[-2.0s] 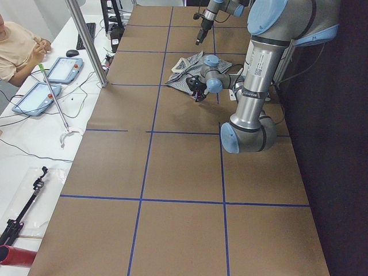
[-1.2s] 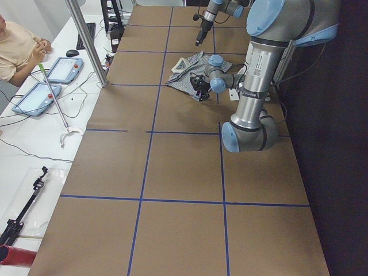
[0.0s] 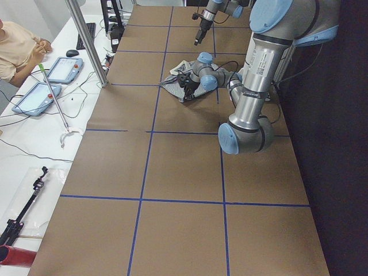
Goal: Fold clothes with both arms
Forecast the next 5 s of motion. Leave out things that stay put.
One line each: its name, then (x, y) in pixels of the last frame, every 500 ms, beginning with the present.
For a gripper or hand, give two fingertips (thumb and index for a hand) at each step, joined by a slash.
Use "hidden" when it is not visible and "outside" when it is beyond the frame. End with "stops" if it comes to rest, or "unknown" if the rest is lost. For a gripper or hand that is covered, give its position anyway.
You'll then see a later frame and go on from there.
striped shirt with cream collar: (190, 81) (182, 86) (177, 88) (172, 89) stops
hand on the left: (41, 46)/(45, 50) (41, 46)/(45, 50) (27, 40)/(30, 40) (9, 33)/(11, 29) (6, 32)/(7, 27) (14, 35)/(16, 32) (38, 42)/(42, 45) (41, 43)/(45, 47) stops
robot's left gripper: (184, 100)/(184, 100) (150, 99)/(150, 99) (134, 97)/(134, 97) (125, 97)/(125, 93) (127, 113)/(126, 107) (135, 112)/(135, 105) stops
robot's right gripper: (196, 46)/(199, 44) (195, 46)/(199, 45) (193, 46)/(197, 45) (188, 54)/(192, 52) (186, 72)/(190, 67) (194, 82)/(198, 77) (198, 84)/(201, 80) (198, 83)/(201, 79) (199, 83)/(202, 80) stops

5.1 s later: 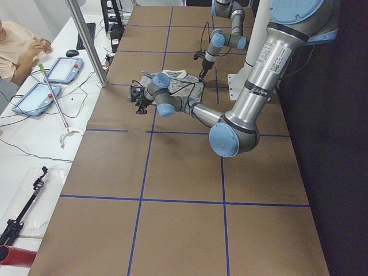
robot's left gripper: (137, 113)/(137, 106) (138, 110)/(137, 102) (156, 92)/(155, 84) (187, 94)/(184, 86) (202, 101)/(199, 94) (205, 104)/(202, 97) (206, 105)/(202, 99) (207, 106)/(204, 99) (207, 106)/(205, 101) (206, 102)/(206, 102) (212, 85)/(212, 85)
robot's right gripper: (200, 82)/(200, 82) (200, 79)/(200, 79) (202, 74)/(202, 74) (203, 73)/(203, 72) (203, 73)/(203, 72) (203, 73)/(203, 72) (203, 73)/(203, 72) (203, 73)/(203, 72) (203, 73)/(203, 72) (203, 72)/(203, 72) (205, 64)/(205, 64)

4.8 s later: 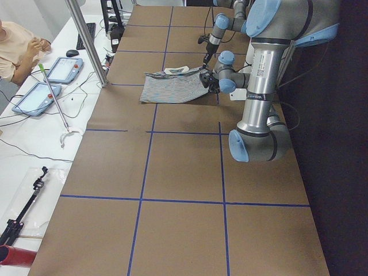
striped shirt with cream collar: (175, 86) (177, 84) (170, 85) (169, 85) stops
robot's left gripper: (209, 92)/(209, 92) (204, 79)/(204, 79) (178, 84)/(178, 84) (171, 86)/(171, 86) (162, 93)/(162, 93) (144, 101)/(143, 97) (143, 102)/(142, 90) (142, 102)/(144, 89) (124, 127)/(132, 114) (124, 160)/(136, 143) (153, 177)/(160, 157)
robot's right gripper: (204, 68)/(204, 68) (198, 59)/(198, 59) (177, 60)/(177, 60) (170, 61)/(170, 61) (165, 65)/(166, 65) (152, 71)/(153, 70) (145, 66)/(149, 60) (140, 49)/(144, 44) (144, 24)/(145, 19) (154, 8)/(153, 4) (165, 11)/(164, 6)

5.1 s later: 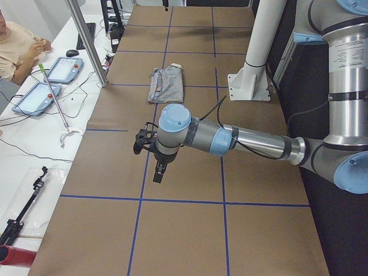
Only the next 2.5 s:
robot's left gripper: (157, 180)/(163, 160) (163, 195)/(168, 175) (162, 193)/(169, 173) (168, 184)/(173, 165) (166, 199)/(170, 180) (167, 203)/(171, 183)
robot's right gripper: (167, 12)/(165, 8) (173, 16)/(170, 13) (171, 1)/outside (173, 5)/(170, 1) (175, 9)/(172, 5) (177, 9)/(174, 6)

